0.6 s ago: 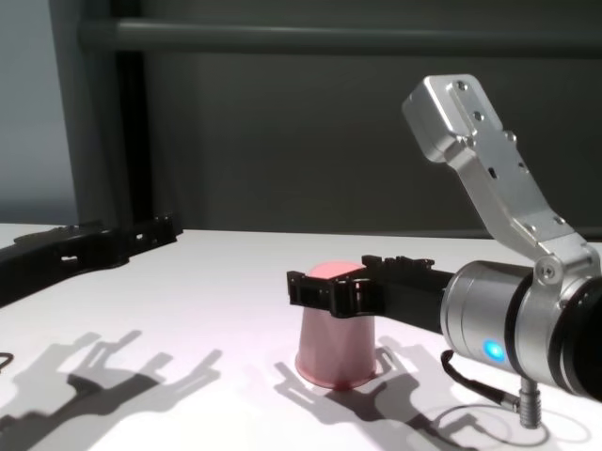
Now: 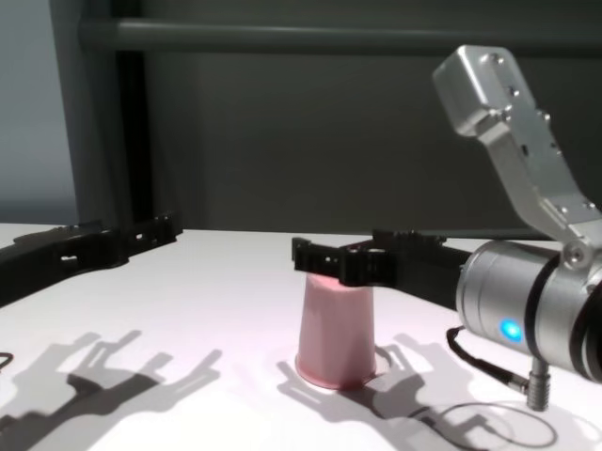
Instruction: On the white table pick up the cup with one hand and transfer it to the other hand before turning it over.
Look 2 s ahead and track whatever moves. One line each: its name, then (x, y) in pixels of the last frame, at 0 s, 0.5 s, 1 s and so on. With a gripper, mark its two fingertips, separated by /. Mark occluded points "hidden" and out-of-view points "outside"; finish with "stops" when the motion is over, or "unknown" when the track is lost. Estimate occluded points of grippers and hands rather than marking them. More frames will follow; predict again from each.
robot's right gripper: (310, 281)/(387, 273) (365, 267)/(444, 265) (444, 301)/(529, 294) (530, 306)/outside (565, 295)/outside

